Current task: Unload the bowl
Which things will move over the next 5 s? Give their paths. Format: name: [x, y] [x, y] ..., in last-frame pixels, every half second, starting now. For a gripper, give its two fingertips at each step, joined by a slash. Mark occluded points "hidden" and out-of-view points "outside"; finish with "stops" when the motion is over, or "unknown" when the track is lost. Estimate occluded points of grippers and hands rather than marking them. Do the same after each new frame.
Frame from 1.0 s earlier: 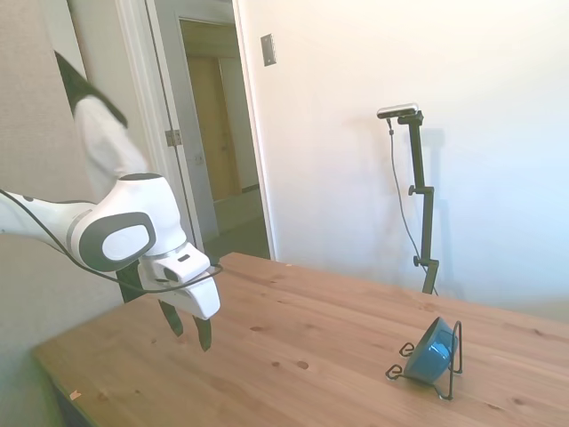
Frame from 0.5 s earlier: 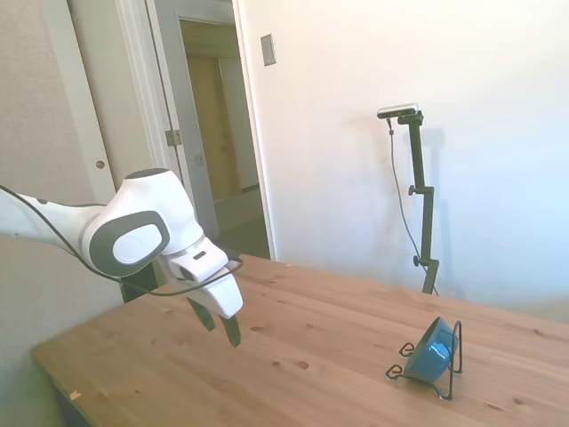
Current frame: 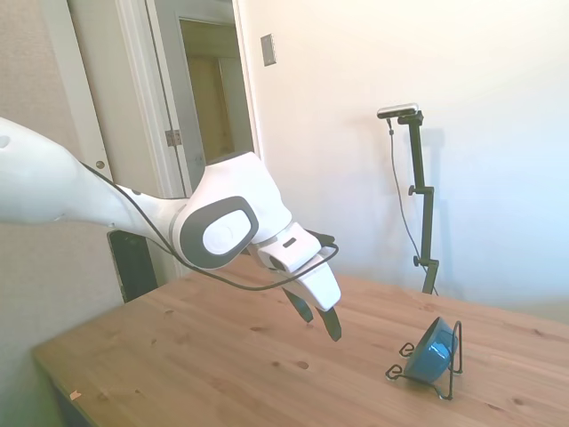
blue bowl: [430, 352] [430, 352] [430, 352] [430, 352] [430, 352] [418, 350] [369, 341] [319, 332] [286, 338] [294, 347] [295, 349]
gripper: [328, 336]/[303, 319] [395, 345]/[370, 328] [445, 352]/[417, 337] [460, 360]/[430, 345] [452, 363]/[431, 353] [446, 361]/[440, 357] [435, 343]/[435, 343] [338, 327]/[338, 327] [297, 354]/[297, 354] [311, 358]/[311, 358] [327, 343]/[317, 335]

